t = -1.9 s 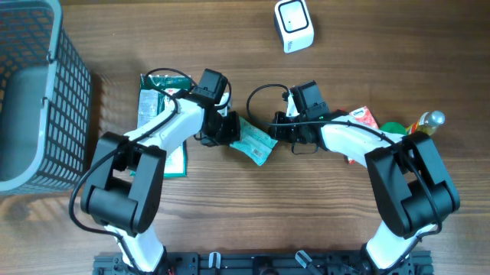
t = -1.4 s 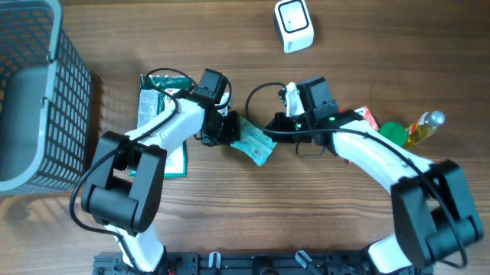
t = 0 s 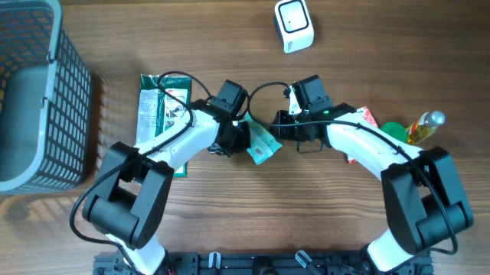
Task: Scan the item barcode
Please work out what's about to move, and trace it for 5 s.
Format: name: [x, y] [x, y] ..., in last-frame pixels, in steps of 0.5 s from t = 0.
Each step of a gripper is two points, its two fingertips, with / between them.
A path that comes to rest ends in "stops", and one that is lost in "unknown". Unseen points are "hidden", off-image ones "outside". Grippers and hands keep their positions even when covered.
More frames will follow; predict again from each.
small mint-green packet: [259, 140] [259, 139] [260, 138] [261, 141] [252, 139] [253, 137] [253, 134] [267, 112] [284, 84] [294, 55] [294, 21]
robot's left gripper: [239, 148]/[244, 147] [236, 137]/[243, 136] [241, 124]/[249, 123] [247, 128]/[254, 127] [247, 128]/[255, 127] [247, 128]/[255, 127] [161, 87]/[194, 76] [156, 87]/[189, 76] stops
robot's right gripper: [271, 129]/[281, 130] [263, 163]/[273, 165] [275, 150]/[284, 152] [272, 145]/[281, 148] [255, 138]/[264, 142] [259, 137]/[260, 137] [260, 137]/[261, 137] [265, 133]/[266, 133] [307, 83]/[308, 83] [305, 25]/[306, 24] outside

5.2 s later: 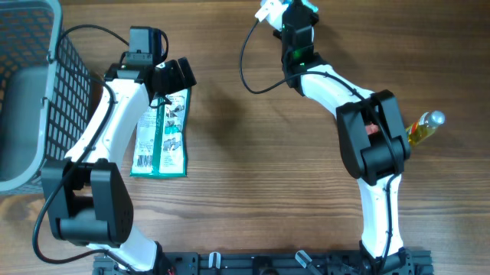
small mint-green packet: [294, 8] [285, 15] [298, 34] [317, 138] [326, 140] stops
green 3M gloves package: [162, 126] [162, 126] [162, 126] [162, 126] [162, 126] [162, 126] [162, 126] [191, 129] [222, 132] [229, 137] [230, 144]
robot's left gripper: [156, 88]/[189, 76] [156, 88]/[189, 76] [156, 88]/[189, 76] [156, 88]/[189, 76] [156, 88]/[189, 76] [156, 88]/[189, 76] [160, 104]/[160, 104] [176, 123]/[176, 123] [228, 124]/[228, 124] [208, 125]/[210, 124] [209, 141]/[209, 141]
robot's right gripper: outside [284, 26]/[284, 25] [311, 55]/[312, 54] [321, 137]/[331, 135] [269, 133]/[301, 126] [241, 143]/[253, 140] [242, 146]/[263, 142] [242, 145]/[263, 142] [242, 145]/[265, 142] [246, 157]/[265, 157] [240, 158]/[259, 160]

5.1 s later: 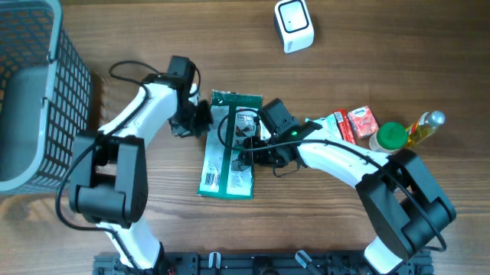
green 3M gloves package: [230, 145] [230, 146] [230, 147] [231, 147] [230, 147] [232, 137] [233, 134] [231, 134] stops
robot's left gripper: [205, 133]/[207, 132] [218, 130]/[220, 129] [220, 129]/[222, 129] [220, 129]/[221, 129] [230, 121]/[230, 121] [241, 125]/[241, 125] [230, 112]/[230, 112] [227, 122]/[227, 122] [227, 122]/[227, 122] [227, 122]/[227, 122] [164, 89]/[165, 89]
robot's right gripper: [240, 159]/[258, 160] [236, 162]/[253, 165] [233, 161]/[241, 164] [236, 159]/[245, 162] [260, 152]/[272, 160] [257, 157]/[269, 165] [247, 148]/[261, 151] [244, 149]/[258, 152] [236, 149]/[243, 151] [234, 150]/[237, 150] [235, 151]/[236, 151]

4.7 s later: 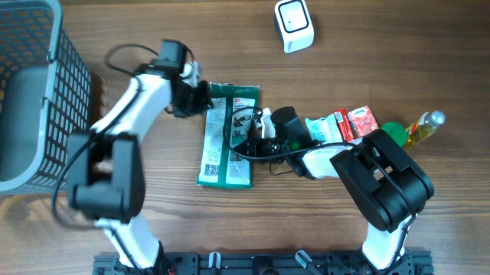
green 3M gloves package: [228, 135] [228, 135] [232, 71] [238, 28] [247, 26] [257, 24] [269, 2] [295, 79] [285, 125] stops
robot's left gripper: [211, 109]/[212, 109] [145, 95]/[181, 88] stops
robot's right gripper: [236, 151]/[236, 151] [235, 151]/[236, 151] [266, 109]/[266, 109] [269, 23]/[269, 22] outside [269, 35]/[269, 35] [272, 16]/[272, 16] [298, 89]/[299, 89] [297, 129]/[316, 129] [282, 96]/[317, 96] [280, 90]/[315, 90]

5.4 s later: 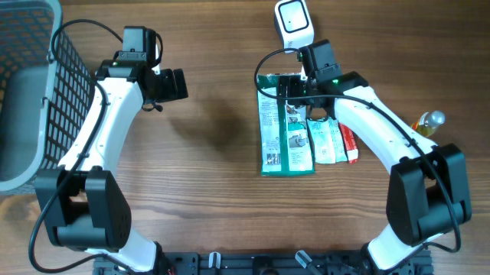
robot's left gripper: [144, 95]/[180, 89] [144, 95]/[180, 89] [144, 95]/[180, 89] [144, 95]/[180, 89] [144, 95]/[180, 89] [144, 95]/[180, 89] [144, 95]/[180, 89] [111, 69]/[156, 60] [44, 147]/[104, 141] [84, 161]/[132, 154] [102, 132]/[149, 135]
robot's right gripper: [280, 90]/[315, 90] [291, 35]/[333, 35] [381, 93]/[435, 83] [434, 155]/outside [361, 139]/[411, 129] [343, 144]/[384, 136] stops

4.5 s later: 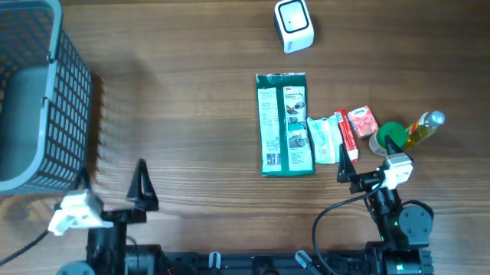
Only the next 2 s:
robot's left gripper: [84, 161]/[132, 154] [102, 132]/[149, 135] [127, 145]/[167, 143] stops

